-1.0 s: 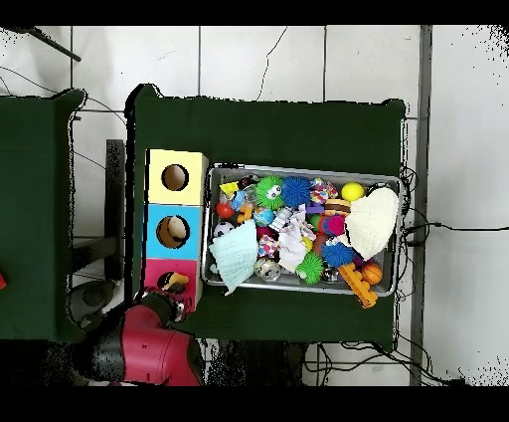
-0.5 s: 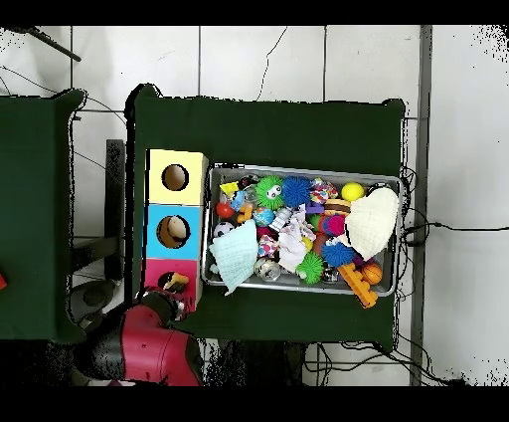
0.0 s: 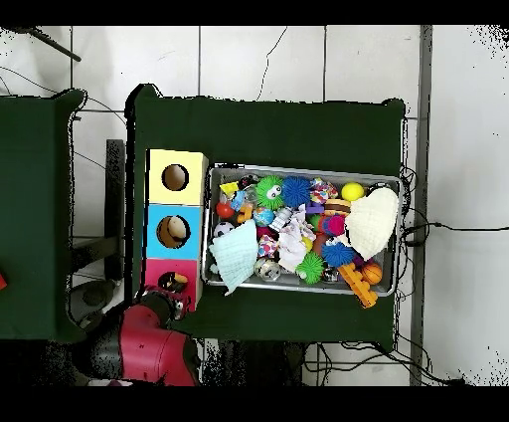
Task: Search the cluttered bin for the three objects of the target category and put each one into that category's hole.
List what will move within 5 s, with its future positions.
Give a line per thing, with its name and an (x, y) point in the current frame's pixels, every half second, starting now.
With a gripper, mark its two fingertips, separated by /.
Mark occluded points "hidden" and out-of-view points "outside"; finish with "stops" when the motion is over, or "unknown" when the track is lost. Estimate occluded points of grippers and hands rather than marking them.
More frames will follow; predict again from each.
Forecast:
gripper: (185, 282)/(185, 282) (182, 283)/(182, 283) (173, 299)/(173, 299) (162, 297)/(162, 297) (199, 266)/(199, 266) (266, 236)/(266, 236) (287, 219)/(287, 219) (298, 202)/(298, 202) (320, 197)/(320, 197) (330, 194)/(330, 194) (326, 192)/(326, 192)

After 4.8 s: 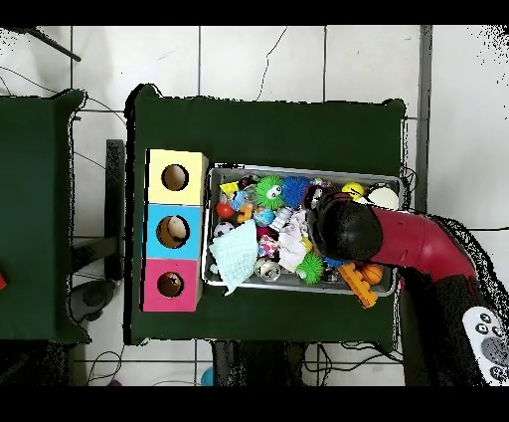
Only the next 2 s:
gripper: (328, 192)/(328, 192) (319, 192)/(319, 192) (313, 190)/(313, 190) (311, 189)/(311, 189) (320, 190)/(320, 190)

